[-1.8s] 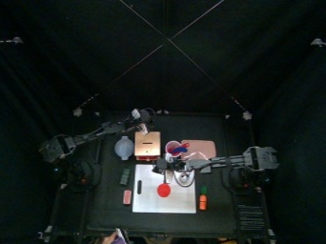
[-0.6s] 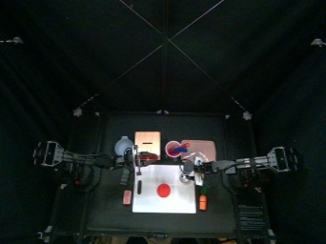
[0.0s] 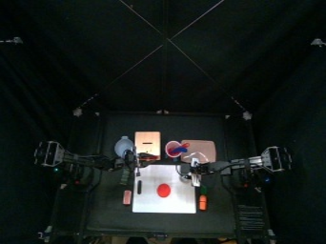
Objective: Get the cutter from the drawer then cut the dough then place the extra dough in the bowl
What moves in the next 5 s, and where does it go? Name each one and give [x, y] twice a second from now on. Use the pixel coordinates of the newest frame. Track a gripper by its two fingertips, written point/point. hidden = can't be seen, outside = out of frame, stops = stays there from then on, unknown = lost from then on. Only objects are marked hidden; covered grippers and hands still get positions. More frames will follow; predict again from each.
small metal dough cutter: [184, 178] [183, 177] hidden hidden hidden hidden hidden hidden [164, 189] stops
left gripper: [156, 156]/[154, 161] [155, 156]/[153, 161] [155, 157]/[152, 162] [154, 158]/[152, 162] [154, 158]/[152, 162] [153, 158]/[151, 162] [153, 158]/[151, 162] [153, 159]/[151, 163] [153, 161]/[154, 168] [158, 177]/[159, 185] [158, 185]/[157, 194]
right gripper: [184, 174]/[184, 180] [182, 174]/[183, 180] [172, 180]/[173, 186] [164, 185]/[165, 191] [164, 186]/[165, 191] [163, 186]/[164, 192] [163, 186]/[164, 192] [163, 186]/[164, 192] [163, 183]/[166, 193] [168, 178]/[170, 184] [166, 182]/[169, 189]

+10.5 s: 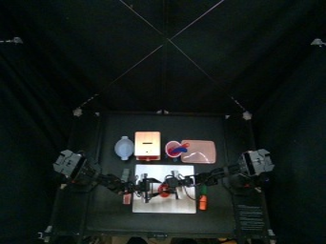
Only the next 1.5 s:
left gripper: [161, 182]/[161, 193] [161, 185]/[161, 193] [161, 187]/[161, 192] [161, 189]/[161, 192]

